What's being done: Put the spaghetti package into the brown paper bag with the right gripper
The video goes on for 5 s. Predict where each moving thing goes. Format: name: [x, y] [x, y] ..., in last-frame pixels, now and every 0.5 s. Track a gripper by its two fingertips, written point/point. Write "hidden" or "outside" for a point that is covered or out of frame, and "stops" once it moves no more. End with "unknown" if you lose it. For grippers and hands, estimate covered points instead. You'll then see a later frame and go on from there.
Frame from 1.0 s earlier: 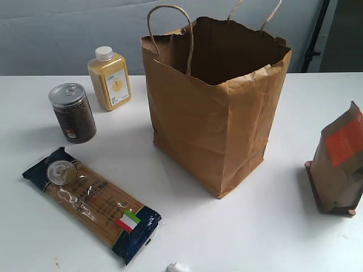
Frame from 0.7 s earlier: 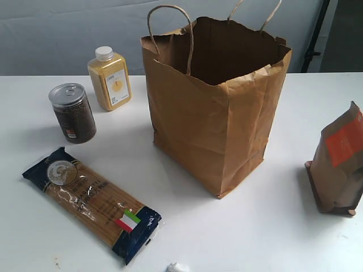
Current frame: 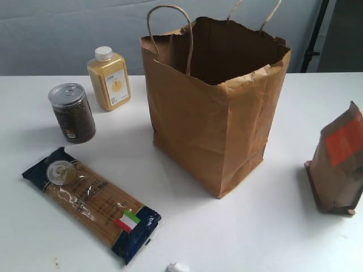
spaghetti package: [92, 202] [92, 202] [92, 202] [81, 184] [71, 166] [34, 94] [8, 23] hidden hidden [214, 50] hidden
brown paper bag with handles: [214, 105] [214, 105] [214, 105] [214, 105] [214, 105] [214, 105] [214, 105] [215, 106] [215, 107] [216, 108] [217, 128]
robot's right gripper: outside [99, 217]/[141, 193] [64, 213]/[105, 178] [74, 220]/[107, 188] [83, 196]/[99, 182] outside/[10, 78] outside outside [204, 17]/[223, 14] [207, 59]/[236, 48] outside

